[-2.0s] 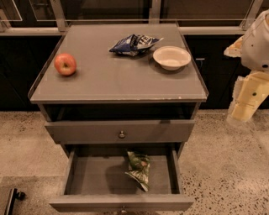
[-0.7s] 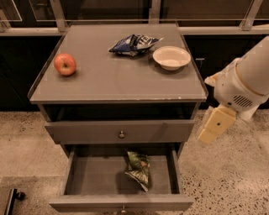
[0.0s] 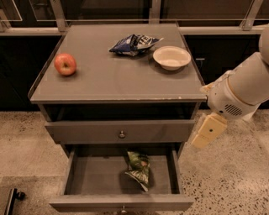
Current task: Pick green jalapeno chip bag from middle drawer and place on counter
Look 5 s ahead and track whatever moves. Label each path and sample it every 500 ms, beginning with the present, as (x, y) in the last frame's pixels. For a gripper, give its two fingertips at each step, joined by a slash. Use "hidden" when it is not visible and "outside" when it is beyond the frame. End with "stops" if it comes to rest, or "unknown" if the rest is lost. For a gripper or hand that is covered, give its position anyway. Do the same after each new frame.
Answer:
robot gripper: (195, 150)/(201, 89) (185, 161)/(195, 102) (161, 182)/(181, 128) (151, 182)/(175, 133) (148, 185)/(173, 139) (145, 186)/(173, 147) (144, 185)/(172, 151) (141, 182)/(170, 153) (136, 182)/(165, 155) (131, 182)/(160, 156) (127, 182)/(156, 158)

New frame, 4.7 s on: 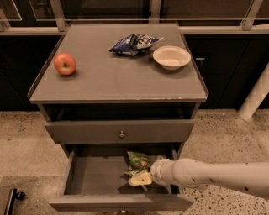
green jalapeno chip bag: (139, 169) (139, 169) (139, 169) (138, 169) (135, 170) (134, 170) (134, 171) (136, 165) (144, 157) (149, 155) (148, 161)
robot gripper: (129, 182)/(158, 157) (126, 182)/(155, 158) (123, 182)/(151, 159) (122, 180)/(148, 160) (126, 173)/(141, 164) (129, 172)/(136, 165) (130, 171)/(135, 166) (133, 165)/(138, 161) (139, 155)/(144, 150) (144, 150)/(148, 147) (143, 156)/(148, 152)

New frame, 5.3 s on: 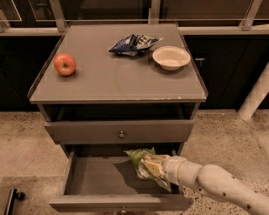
green jalapeno chip bag: (148, 166) (152, 161) (156, 157) (156, 149) (152, 133) (155, 119) (155, 120) (160, 96) (171, 74) (161, 69) (133, 71)
robot gripper: (143, 161)/(148, 157) (147, 158)/(153, 154) (151, 154)/(158, 150) (151, 148)/(158, 143) (148, 134)/(156, 127) (150, 122)/(159, 113) (150, 123)/(159, 114) (156, 98)/(164, 89) (167, 75)/(175, 66) (156, 68)/(163, 59) (128, 68)/(133, 60)

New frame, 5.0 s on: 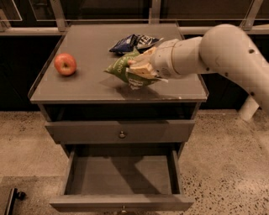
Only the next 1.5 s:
green jalapeno chip bag: (133, 71) (127, 72) (127, 75) (131, 80)
robot gripper: (128, 68)/(133, 60) (122, 68)/(127, 60) (119, 76)/(131, 53) (119, 87)/(139, 42)

